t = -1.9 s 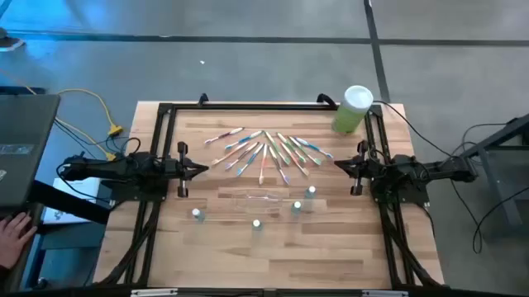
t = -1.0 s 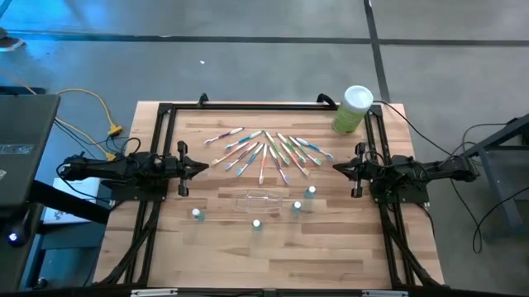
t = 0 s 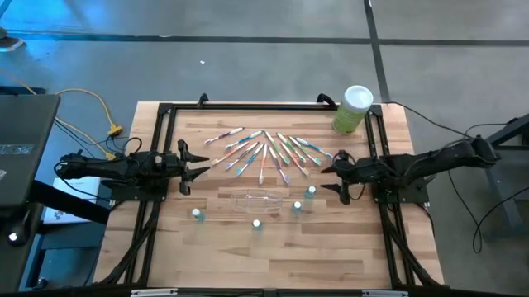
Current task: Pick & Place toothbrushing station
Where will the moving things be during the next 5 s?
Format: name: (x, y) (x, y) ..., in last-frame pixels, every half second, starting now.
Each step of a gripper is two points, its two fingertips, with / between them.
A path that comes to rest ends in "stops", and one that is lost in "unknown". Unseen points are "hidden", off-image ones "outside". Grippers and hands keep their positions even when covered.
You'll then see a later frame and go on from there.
small blue bottle with white cap: (310, 193) (310, 193) (310, 193) (310, 193) (310, 193) (310, 193) (310, 194) (296, 195) (280, 197) (263, 199) (256, 198)
robot's right gripper: (320, 186)/(320, 174) (316, 193)/(316, 181) (317, 194)/(317, 182) (317, 196)/(317, 183) (314, 197)/(314, 185) (308, 198)/(308, 185) (307, 195)/(307, 189) (303, 191)/(303, 186) (284, 188)/(283, 183) (257, 200)/(256, 195) (253, 196)/(252, 191)

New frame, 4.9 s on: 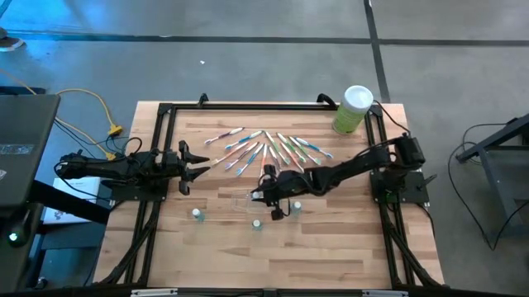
robot's right gripper: (252, 198)/(252, 193) (253, 194)/(253, 190) (253, 196)/(253, 192) (253, 197)/(253, 191) (252, 196)/(251, 190) (253, 198)/(253, 192) (254, 197)/(253, 191) (253, 197)/(253, 190) (255, 196)/(254, 183) (304, 177)/(306, 166) (322, 163)/(328, 155)

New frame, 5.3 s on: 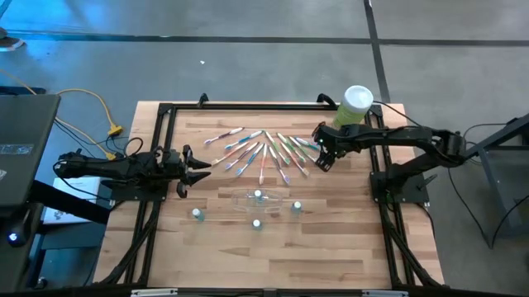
blue and white toothbrush: (315, 148) (315, 148) (315, 148) (315, 148) (313, 148) (306, 151) (292, 167) (279, 184) (263, 203) (260, 205) (258, 203)
robot's left gripper: (212, 167)/(211, 174) (212, 168)/(211, 175) (212, 168)/(211, 175) (212, 170)/(211, 177) (212, 170)/(211, 177) (212, 170)/(211, 177) (206, 171)/(203, 178) (223, 172)/(221, 180) (251, 183)/(250, 186) (260, 187)/(260, 188) (263, 190)/(263, 191)
robot's right gripper: (325, 158)/(331, 151) (328, 158)/(334, 150) (326, 161)/(331, 153) (325, 161)/(329, 155) (329, 159)/(329, 158) (327, 155)/(327, 155) (313, 158)/(313, 158) (296, 176)/(296, 176) (278, 188)/(278, 188) (277, 189)/(277, 188) (272, 181)/(272, 181)

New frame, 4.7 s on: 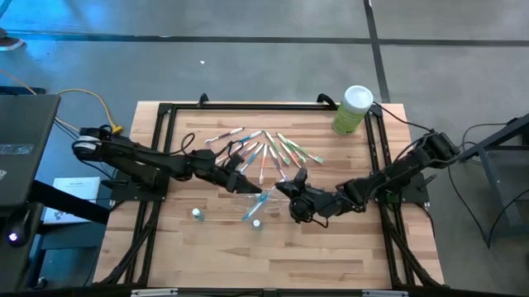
blue and white toothbrush: (259, 204) (257, 202) (255, 200) (254, 198) (255, 196) (256, 188) (257, 181) (255, 177) (259, 171) stops
robot's left gripper: (262, 191)/(262, 192) (263, 190)/(263, 190) (265, 189)/(265, 190) (265, 188)/(265, 189) (265, 189)/(265, 189) (266, 186)/(265, 186) (260, 178)/(260, 179) (255, 176)/(256, 177) (260, 170)/(260, 171) stops
robot's right gripper: (276, 185)/(276, 185) (271, 178)/(270, 178) (270, 176)/(270, 176) (270, 178)/(270, 177) (268, 179)/(268, 178) (273, 189)/(274, 182) (280, 199)/(281, 189) (267, 182)/(268, 172) (261, 180)/(263, 169) (256, 172)/(258, 163) (255, 170)/(255, 169)

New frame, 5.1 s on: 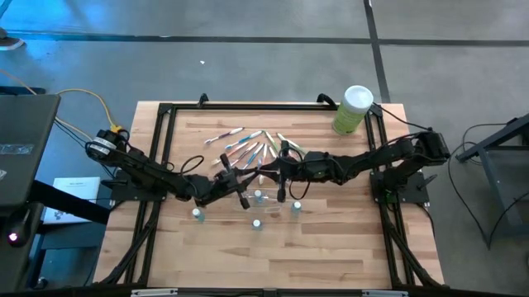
blue and white toothbrush: (259, 170) (261, 176) (278, 184) (275, 187) (271, 191) (271, 192) (270, 191) stops
robot's left gripper: (260, 168)/(261, 170) (260, 176)/(263, 185) (247, 176)/(253, 187) (243, 176)/(250, 187) (243, 176)/(250, 187) (243, 177)/(250, 188) (243, 178)/(250, 189) (243, 179)/(249, 189) (243, 180)/(249, 191) (228, 162)/(236, 171) (208, 134)/(218, 141)
robot's right gripper: (255, 170)/(255, 169) (260, 174)/(260, 173) (276, 183)/(276, 182) (274, 187)/(274, 187) (269, 192)/(269, 192) (268, 192)/(268, 190) (267, 192)/(269, 182) (267, 191)/(270, 178) (270, 193)/(273, 180) (278, 193)/(280, 180) (278, 193)/(281, 179)

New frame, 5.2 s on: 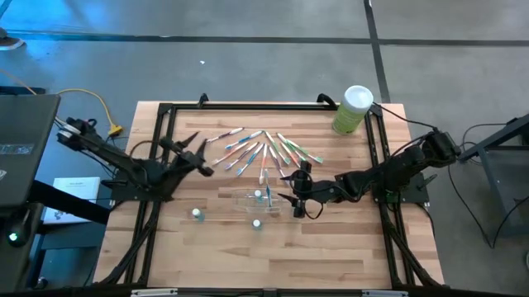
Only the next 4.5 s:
robot's left gripper: (197, 130)/(205, 136) (187, 134)/(193, 140) (191, 168)/(193, 176) (190, 171)/(191, 179) (190, 167)/(193, 181) (196, 180)/(198, 197) (203, 205)/(203, 223) stops

